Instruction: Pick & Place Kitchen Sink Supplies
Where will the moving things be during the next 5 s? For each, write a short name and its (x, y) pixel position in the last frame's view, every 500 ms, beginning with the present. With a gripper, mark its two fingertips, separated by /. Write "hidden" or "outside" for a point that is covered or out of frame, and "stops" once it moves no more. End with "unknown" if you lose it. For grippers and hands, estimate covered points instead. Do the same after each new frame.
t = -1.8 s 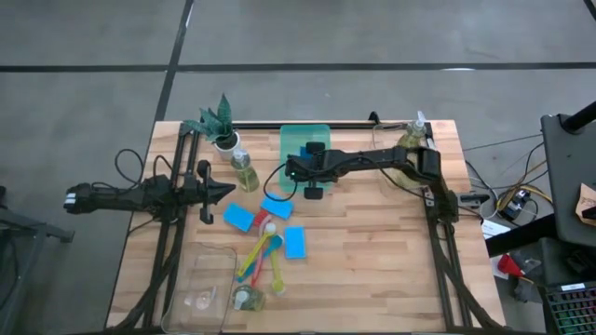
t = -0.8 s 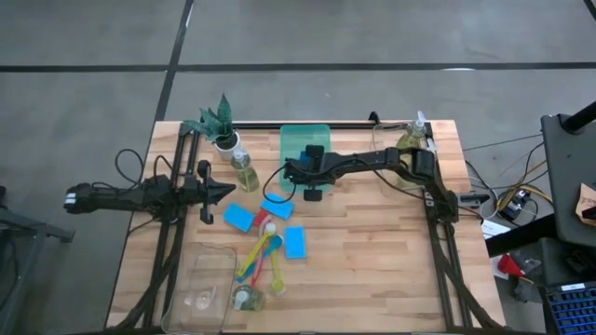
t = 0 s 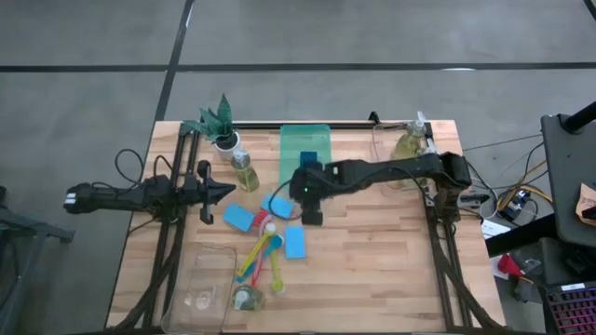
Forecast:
light blue sponge: (294, 242) (294, 242) (294, 242) (294, 242) (294, 240) (294, 228) (291, 204) (297, 170) (299, 152) (303, 152) (306, 156)
robot's right gripper: (297, 203)/(298, 195) (291, 246)/(290, 238) (295, 257)/(293, 248) (296, 260)/(295, 253) (296, 257)/(296, 256) (298, 242)/(298, 242) (291, 219)/(291, 219) (299, 186)/(299, 186) (300, 163)/(300, 163) (303, 164)/(303, 164) (307, 165)/(307, 165)

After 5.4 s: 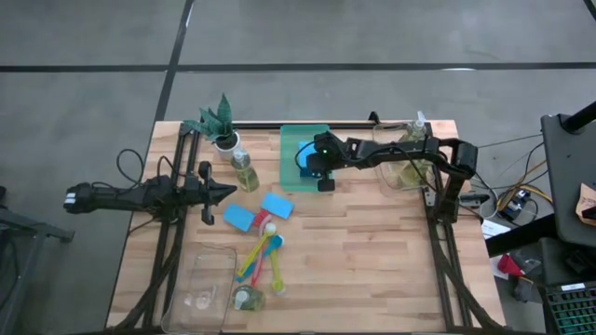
light blue sponge: (277, 206) (277, 206) (277, 206) (277, 206) (277, 206) (277, 206) (277, 206) (277, 206) (279, 203) (281, 201) (297, 157)
robot's right gripper: (308, 166)/(308, 166) (306, 169)/(306, 169) (302, 170)/(302, 170) (305, 170)/(305, 167) (306, 169)/(307, 159) (295, 201)/(292, 192) (289, 213)/(285, 207) (288, 217)/(284, 212) (286, 216)/(285, 215) (285, 213)/(285, 213) (293, 170)/(293, 170)

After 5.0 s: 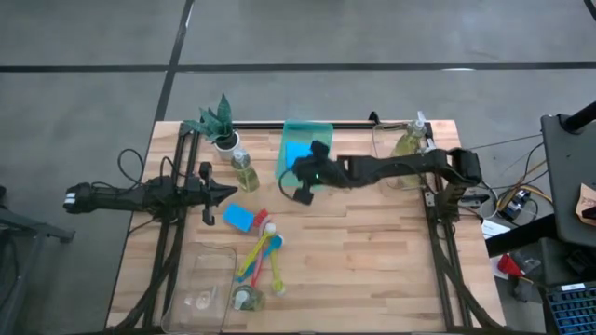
robot's right gripper: (293, 170)/(293, 170) (301, 163)/(301, 163) (302, 167)/(302, 167) (297, 166)/(299, 161) (289, 172)/(291, 164) (279, 200)/(278, 193) (277, 198)/(276, 194) (288, 208)/(287, 205) (291, 215)/(291, 214) (294, 210)/(294, 210) (322, 200)/(322, 200)

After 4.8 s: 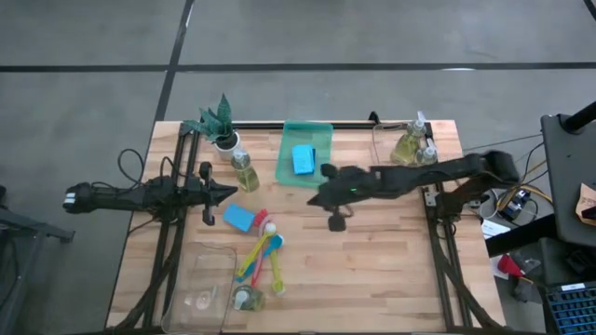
robot's left gripper: (237, 190)/(237, 190) (237, 190)/(237, 190) (237, 190)/(237, 190) (237, 190)/(237, 190) (237, 190)/(237, 190) (237, 190)/(237, 190) (237, 190)/(237, 190) (232, 181)/(232, 181) (233, 169)/(232, 178) (233, 161)/(240, 175) (230, 156)/(239, 170)
robot's right gripper: (306, 204)/(306, 204) (347, 188)/(347, 188) (368, 192)/(368, 192) (381, 198)/(381, 198) (372, 208)/(372, 208) stops

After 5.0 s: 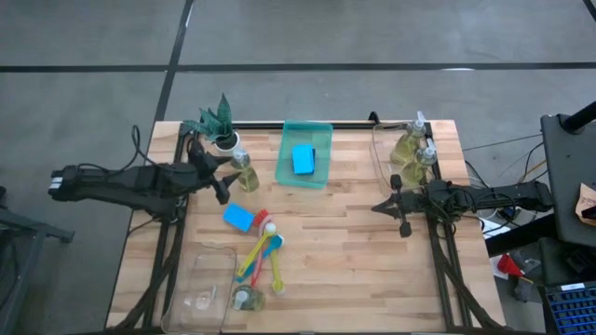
yellow soap pump bottle: (245, 172) (245, 172) (245, 172) (250, 174) (262, 178) (274, 182) (294, 188) (318, 191) (340, 199) (346, 204) (347, 207)
robot's left gripper: (230, 156)/(239, 170) (230, 150)/(241, 163) (233, 148)/(245, 160) (240, 152)/(244, 156) (244, 151)/(248, 155) (256, 152)/(259, 157) (290, 165)/(292, 170) (319, 166)/(320, 172) (345, 177)/(346, 184) (353, 185)/(354, 191) (352, 186)/(353, 195)
robot's right gripper: (371, 209)/(371, 209) (371, 209)/(371, 209) (371, 209)/(371, 209) (371, 209)/(371, 209) (371, 209)/(371, 209) (371, 210)/(371, 209) (371, 210)/(371, 209) (371, 208)/(371, 208) (373, 204)/(373, 204) (375, 202)/(375, 202) (380, 198)/(380, 197)

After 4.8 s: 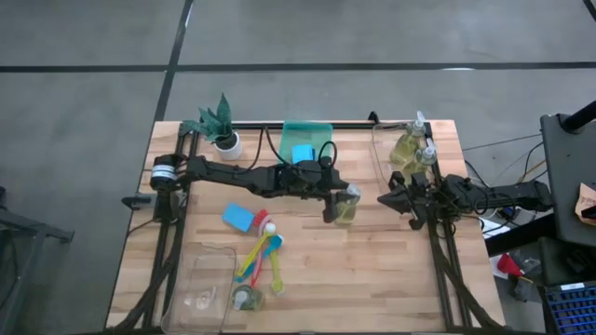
yellow soap pump bottle: (347, 206) (346, 208) (346, 208) (346, 208) (346, 208) (346, 208) (348, 210) (356, 174) (385, 141) (393, 140) (391, 143)
robot's left gripper: (352, 186)/(353, 193) (351, 187)/(353, 198) (350, 183)/(353, 200) (333, 184)/(335, 204) (325, 191)/(326, 210) stops
robot's right gripper: (378, 199)/(378, 199) (378, 197)/(378, 196) (370, 197)/(368, 188) (358, 202)/(357, 189) (351, 205)/(350, 189) (345, 205)/(345, 192) (347, 200)/(347, 193) (358, 166)/(360, 159) (391, 125)/(397, 121) (397, 126)/(403, 123) (391, 131)/(397, 129)

